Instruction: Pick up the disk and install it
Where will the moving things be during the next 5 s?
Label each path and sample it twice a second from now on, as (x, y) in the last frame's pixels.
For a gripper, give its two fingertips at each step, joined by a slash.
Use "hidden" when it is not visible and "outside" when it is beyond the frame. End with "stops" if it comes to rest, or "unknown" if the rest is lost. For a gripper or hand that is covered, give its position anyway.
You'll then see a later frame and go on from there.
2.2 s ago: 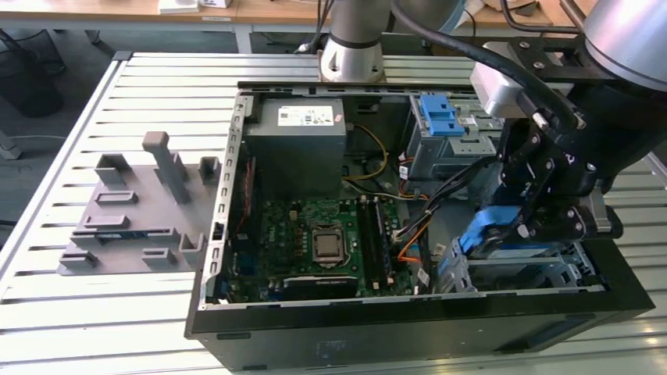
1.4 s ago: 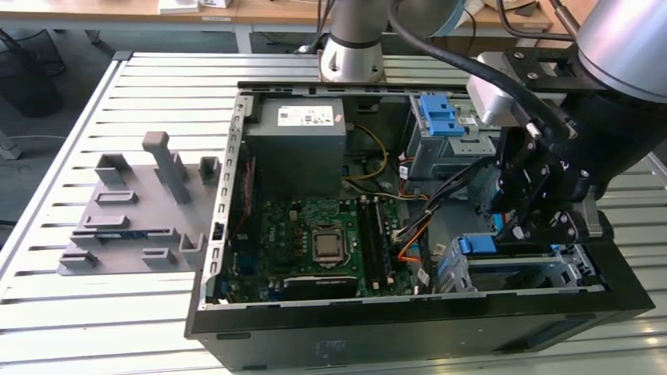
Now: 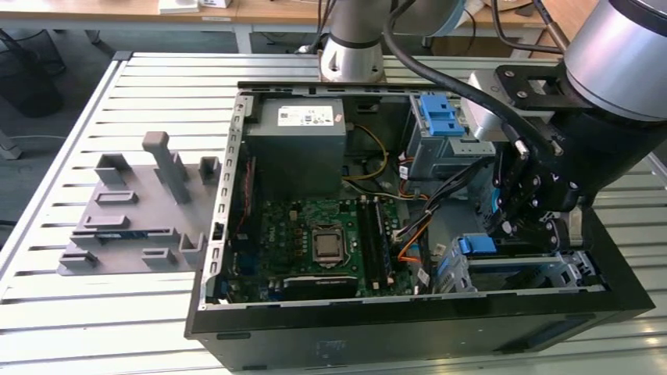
black robot gripper: (489, 234)/(488, 226) (492, 234)/(491, 226) (495, 234)/(494, 226) (499, 233)/(498, 226) (504, 231)/(503, 224) (509, 228)/(508, 221) (515, 224)/(513, 218) (521, 221)/(519, 215) stops

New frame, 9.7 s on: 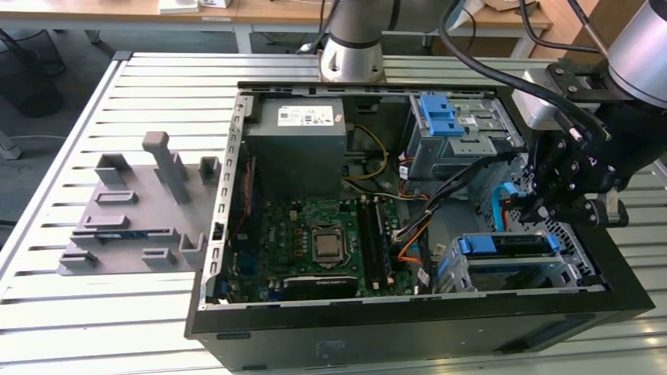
black robot gripper: (518, 220)/(516, 211) (520, 224)/(518, 217) (522, 229)/(520, 222) (521, 233)/(519, 226) (520, 235)/(519, 228) stops

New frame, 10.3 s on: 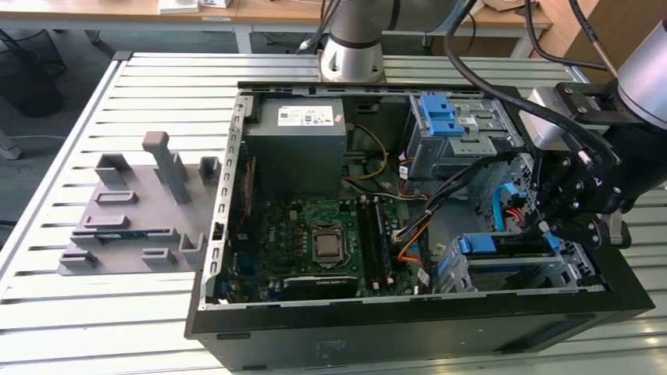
black robot gripper: (520, 233)/(519, 226) (520, 232)/(519, 225) (520, 229)/(519, 222) (520, 226)/(519, 219) (518, 223)/(517, 216) (517, 221)/(516, 214) (515, 218)/(514, 211) (513, 216)/(512, 208) (512, 213)/(510, 206) (511, 210)/(509, 203) (510, 207)/(508, 201)

